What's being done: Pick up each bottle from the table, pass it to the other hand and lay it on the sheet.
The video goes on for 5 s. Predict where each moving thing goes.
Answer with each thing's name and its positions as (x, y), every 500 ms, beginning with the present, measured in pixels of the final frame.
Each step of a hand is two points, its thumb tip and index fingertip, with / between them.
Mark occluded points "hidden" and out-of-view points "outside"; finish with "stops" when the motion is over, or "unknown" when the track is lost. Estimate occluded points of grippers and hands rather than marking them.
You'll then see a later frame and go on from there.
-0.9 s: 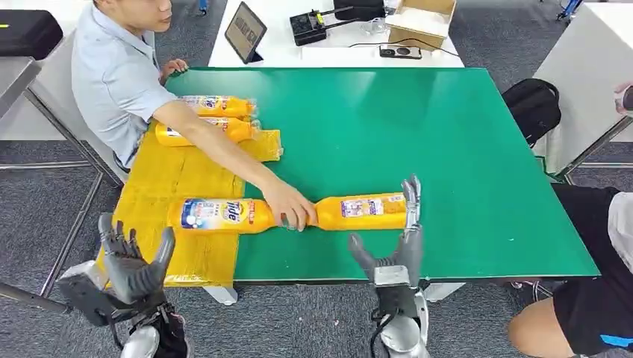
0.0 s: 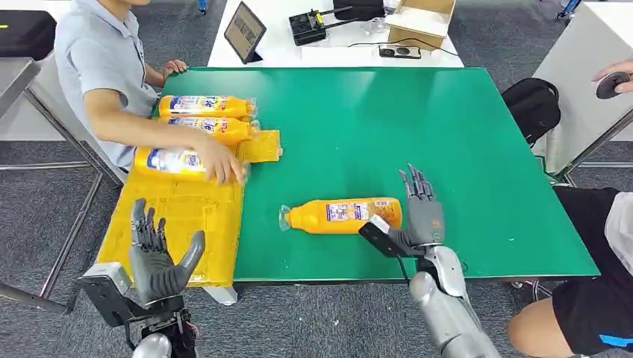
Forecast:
orange detergent bottle: (344, 216) (339, 211) (333, 206) (331, 204) (331, 204) (327, 207) (327, 207) (325, 199) (322, 187) (319, 175) (282, 179)
left robot hand: (201, 232)/(162, 219) (207, 229)/(170, 219) (212, 226)/(177, 219) (220, 225)/(192, 220) (223, 226)/(197, 220) (225, 223)/(199, 218) (227, 221)/(202, 216) (230, 231)/(206, 223) (234, 246)/(212, 233) (238, 262)/(218, 243) (245, 257)/(225, 234)
right robot hand: (372, 222)/(401, 171) (363, 220)/(382, 172) (355, 218)/(364, 174) (350, 214)/(361, 167) (351, 216)/(360, 175) (351, 218)/(355, 178) (352, 218)/(355, 180) (350, 216)/(354, 179) (345, 213)/(352, 175) (341, 210)/(350, 171) (308, 218)/(317, 175)
human hand (person in light blue shirt) on the left: (241, 164)/(243, 183) (204, 187)/(203, 207) (167, 210)/(163, 232) (153, 221)/(147, 240) stops
human hand (person in black shorts): (615, 90)/(592, 79) (611, 111)/(587, 101) (606, 131)/(581, 122) (593, 146)/(571, 136) (578, 163)/(555, 154) (570, 169)/(549, 161) (573, 164)/(553, 157) outside outside outside outside

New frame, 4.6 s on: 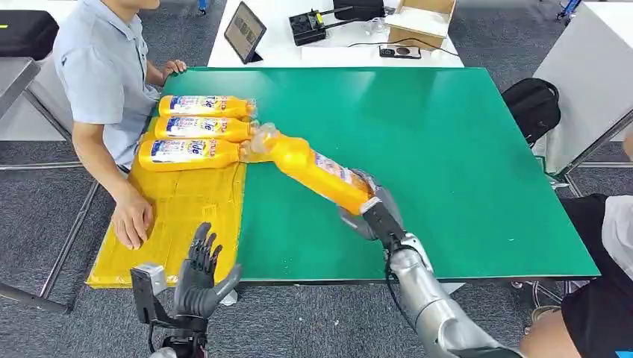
orange detergent bottle: (318, 172) (273, 181) (228, 190) (200, 207) (180, 217) (177, 221) (185, 210) (196, 189) (208, 184) (214, 196) (214, 199)
left robot hand: (238, 265)/(220, 245) (247, 255)/(227, 231) (255, 244)/(233, 218) (248, 234)/(210, 193) (233, 227)/(209, 187) (227, 232)/(214, 194) (220, 226)/(207, 188) (208, 208)/(195, 172) (205, 203)/(197, 169) (210, 214)/(211, 179) (210, 218)/(213, 180)
right robot hand: (340, 210)/(350, 170) (300, 221)/(309, 176) (260, 231)/(267, 182) (240, 247)/(236, 191) (227, 254)/(219, 197) (230, 268)/(228, 203) (262, 270)/(266, 198) (310, 259)/(316, 186) (342, 256)/(348, 183) (351, 260)/(356, 190) (357, 258)/(363, 192)
human hand (person in light blue shirt) on the left: (150, 220)/(145, 240) (151, 220)/(147, 239) (152, 220)/(148, 238) (152, 220)/(148, 238) (149, 221)/(143, 241) (142, 222)/(134, 244) (132, 223)/(124, 242) (122, 226)/(113, 239) (116, 228)/(108, 235) stops
human hand (person in black shorts): outside outside outside outside outside outside outside outside outside (605, 207)/(589, 215) (609, 192)/(595, 199)

